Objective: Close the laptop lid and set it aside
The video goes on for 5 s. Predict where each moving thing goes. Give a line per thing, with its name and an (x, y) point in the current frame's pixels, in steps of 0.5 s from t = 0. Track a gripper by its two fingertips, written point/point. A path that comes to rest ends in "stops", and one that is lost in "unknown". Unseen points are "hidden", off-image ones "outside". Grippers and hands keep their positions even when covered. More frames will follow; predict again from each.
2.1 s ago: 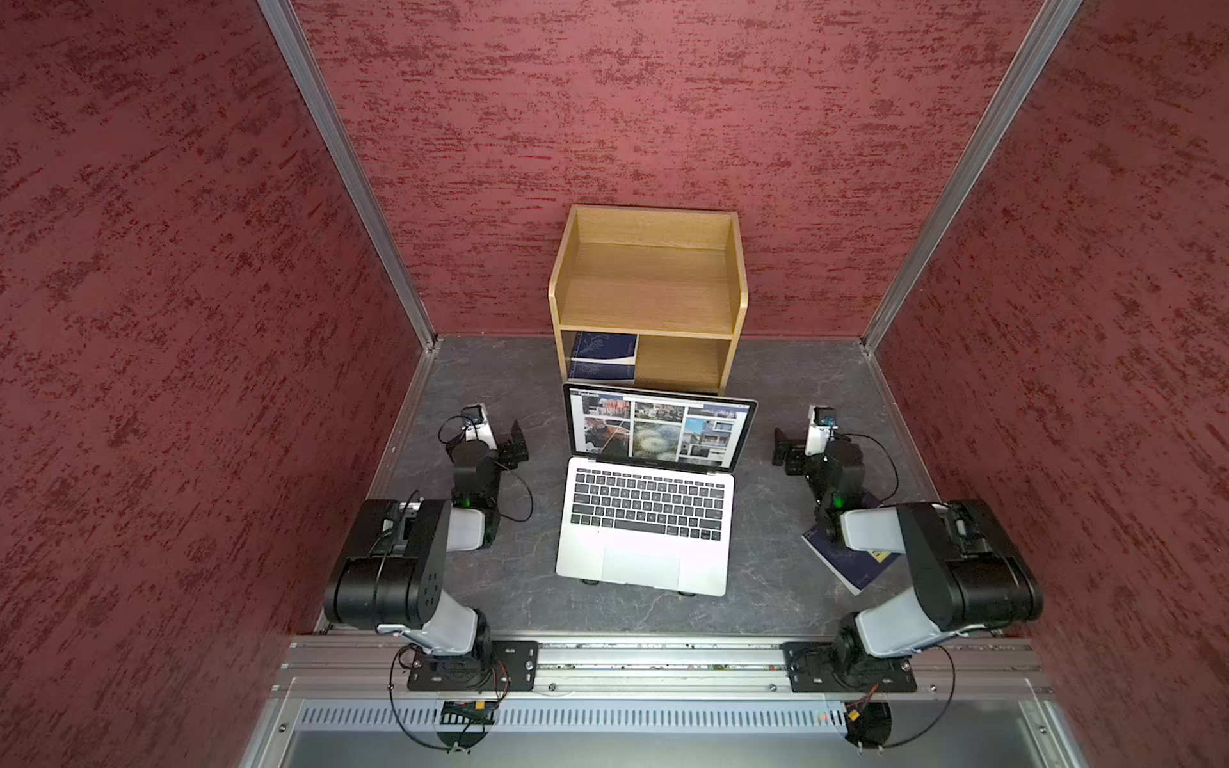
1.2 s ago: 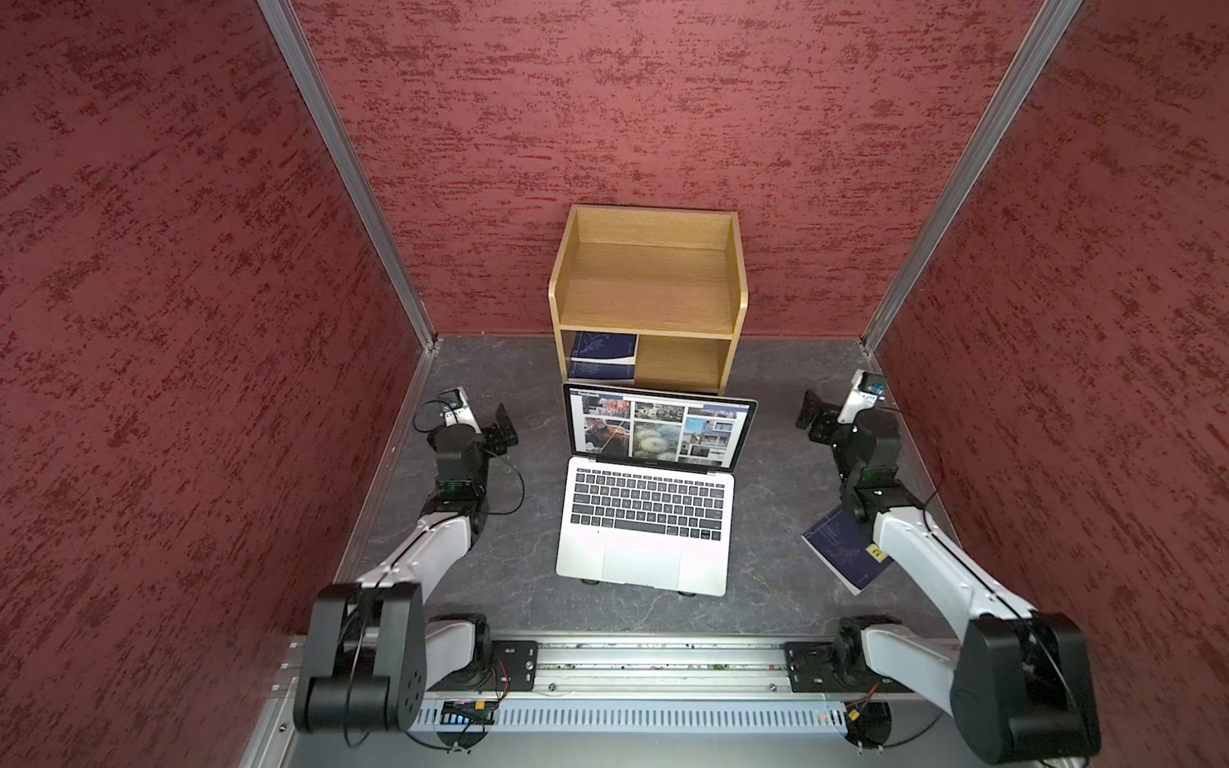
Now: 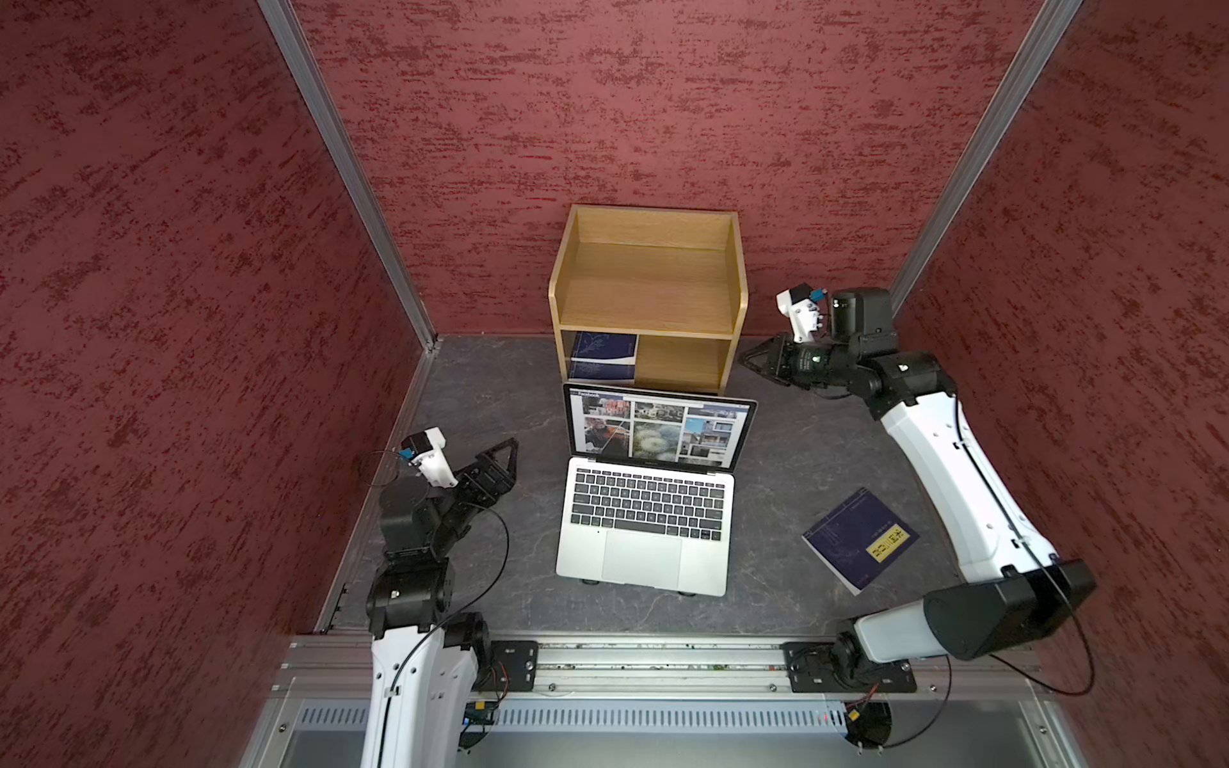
silver laptop: (651, 486) (651, 486) (650, 492) (648, 508) (645, 524) stops
robot's left gripper: (485, 462)/(516, 442) (493, 472)/(522, 451) (496, 476)/(525, 454) (497, 480)/(525, 456) (497, 475)/(526, 450) (519, 454)/(535, 444) (590, 488)/(591, 487) (585, 528)/(586, 527) (581, 537)/(583, 536) (576, 534)/(583, 531) (549, 525)/(578, 512)
robot's right gripper: (741, 357)/(742, 357) (721, 377)/(721, 377) (714, 401)/(715, 401) (710, 438)/(711, 438) (713, 486)/(714, 486) (708, 506)/(709, 506) (707, 516)/(708, 515) (708, 528)/(709, 528) (708, 539)/(709, 539) (711, 541)/(712, 541) (716, 525)/(735, 526)

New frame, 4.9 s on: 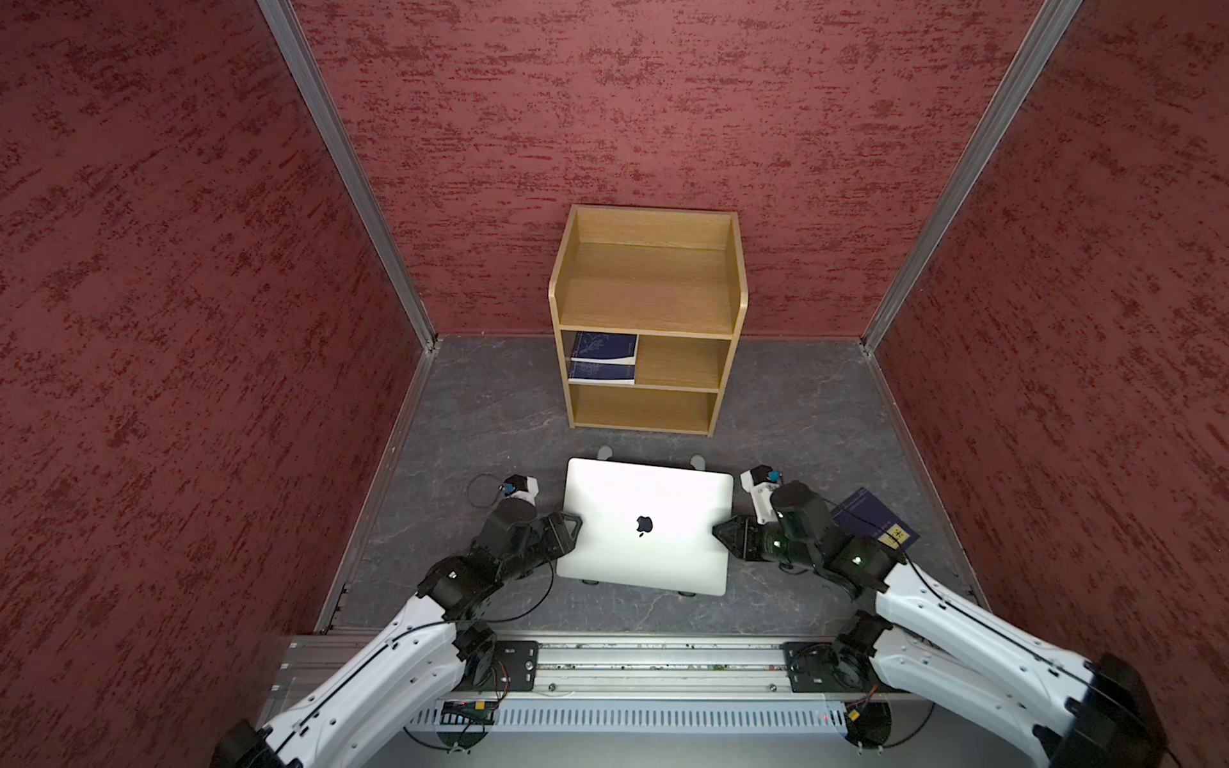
silver laptop: (645, 526) (645, 526) (645, 526) (647, 526) (650, 525) (650, 526) (656, 526) (659, 522) (659, 524) (661, 518) (666, 506)
robot's left gripper: (561, 530)/(580, 521) (530, 535)/(559, 511) (553, 528)/(577, 511) (566, 530)/(589, 516) (581, 523)/(599, 515) (576, 520)/(594, 513) (582, 522)/(597, 516) (583, 518)/(596, 513) (578, 527)/(593, 521) (569, 507)/(594, 500) (531, 486)/(566, 473)
robot's right gripper: (713, 531)/(721, 532) (722, 542)/(753, 547) (706, 537)/(726, 542) (698, 535)/(712, 539) (700, 532)/(710, 536) (708, 530)/(715, 532) (713, 524)/(718, 527) (715, 521)/(717, 523) (713, 519)/(714, 521) (715, 512)/(716, 514) (726, 498)/(726, 501)

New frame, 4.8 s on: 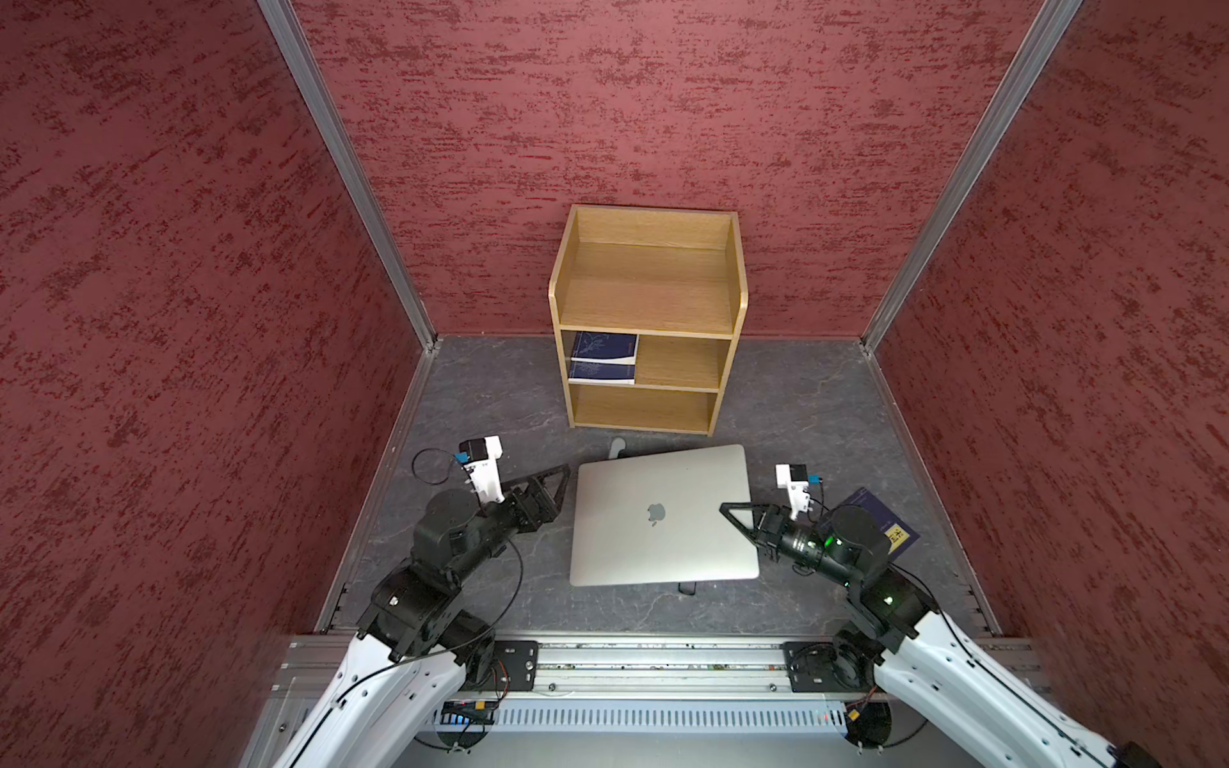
silver laptop: (664, 516) (669, 484) (671, 446) (671, 400) (672, 363) (676, 339) (674, 328) (677, 322) (681, 311) (674, 311) (666, 313)
robot's left gripper: (538, 477)/(570, 469) (532, 494)/(564, 472) (541, 478)/(556, 452) (568, 456)/(577, 428) (637, 432)/(649, 415) (642, 417)/(654, 399) (662, 395)/(673, 377) (674, 371)/(677, 364) (678, 355)/(679, 351) (670, 353)/(671, 349) (653, 349)/(654, 345)
robot's right gripper: (720, 508)/(721, 511) (737, 481)/(736, 484) (745, 448)/(745, 452) (748, 399)/(747, 403) (746, 376)/(745, 380) (746, 357)/(744, 360) (748, 348)/(746, 351) (749, 345)/(747, 349) (753, 339)/(750, 342) (742, 349)/(740, 352) (719, 350)/(717, 354)

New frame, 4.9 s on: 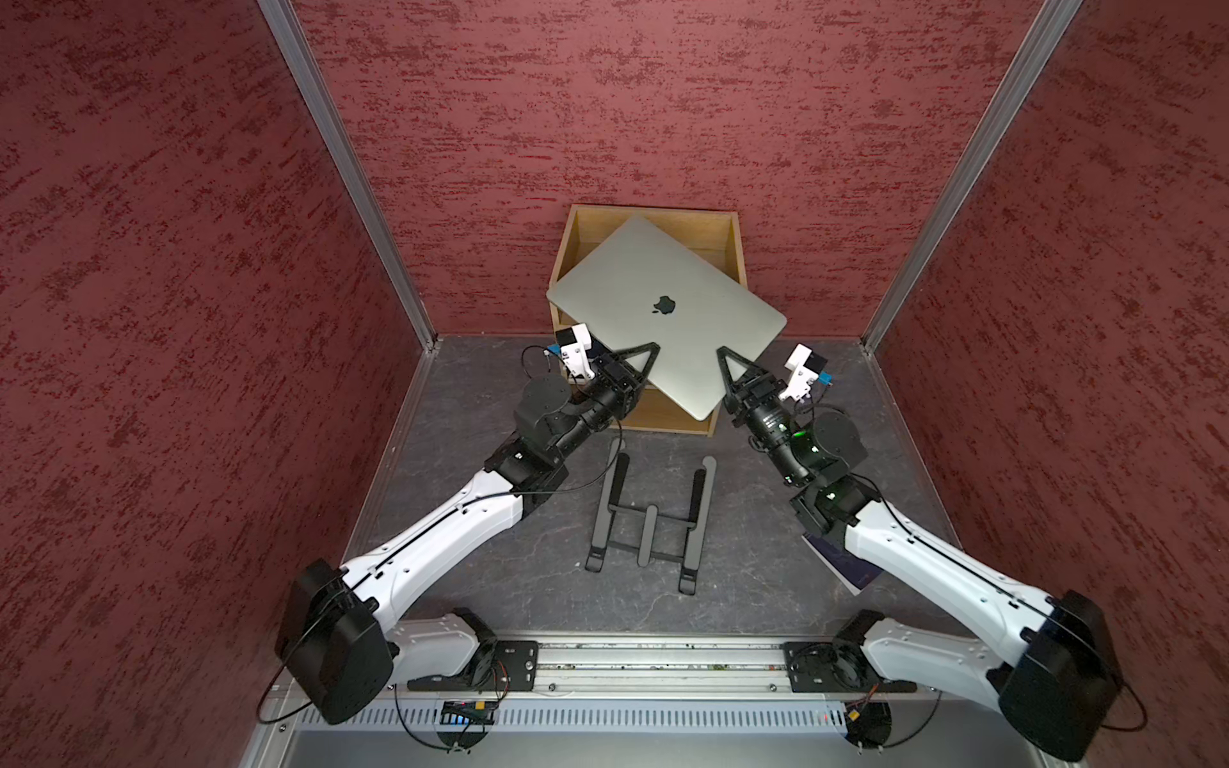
silver laptop: (666, 313) (662, 313) (661, 314) (662, 320) (659, 328) (654, 328) (652, 325) (650, 323) (641, 313) (629, 303) (620, 294)
robot's left gripper: (654, 350)/(655, 346) (646, 342)/(647, 337) (635, 339)/(636, 334) (634, 338)/(635, 332) (628, 344)/(629, 338) (621, 343)/(622, 337) (615, 341)/(616, 334) (606, 347)/(608, 317) (574, 357)/(587, 321) (555, 363)/(573, 327) (559, 357)/(576, 323)
robot's right gripper: (721, 350)/(719, 354) (715, 348)/(714, 356) (708, 353)/(708, 362) (712, 357)/(713, 367) (720, 365)/(721, 377) (716, 356)/(717, 369) (703, 351)/(703, 355) (702, 350)/(702, 355) (681, 347)/(680, 352) (661, 335)/(660, 340) (639, 325)/(639, 331)

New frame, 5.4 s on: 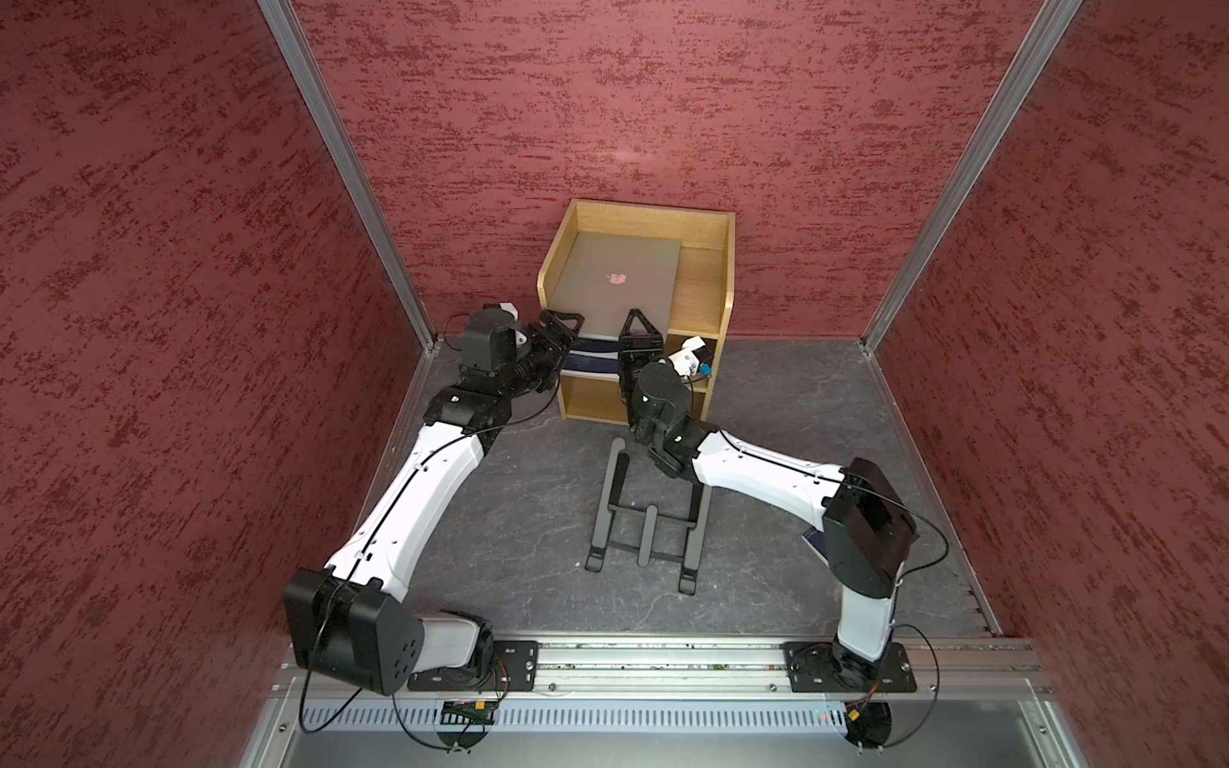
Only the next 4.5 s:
robot's left gripper: (564, 350)/(580, 317) (562, 347)/(578, 313) (547, 351)/(568, 313) (485, 377)/(519, 344) (443, 429)/(486, 395) (436, 453)/(479, 425) (442, 451)/(487, 430) (458, 432)/(504, 418) stops
robot's right gripper: (637, 310)/(635, 327) (638, 311)/(635, 336) (657, 320)/(655, 353) (717, 371)/(728, 401) (782, 403)/(840, 415) (834, 412)/(884, 429) (827, 424)/(876, 438) (798, 425)/(845, 429) (795, 421)/(842, 425) (782, 430)/(827, 431)

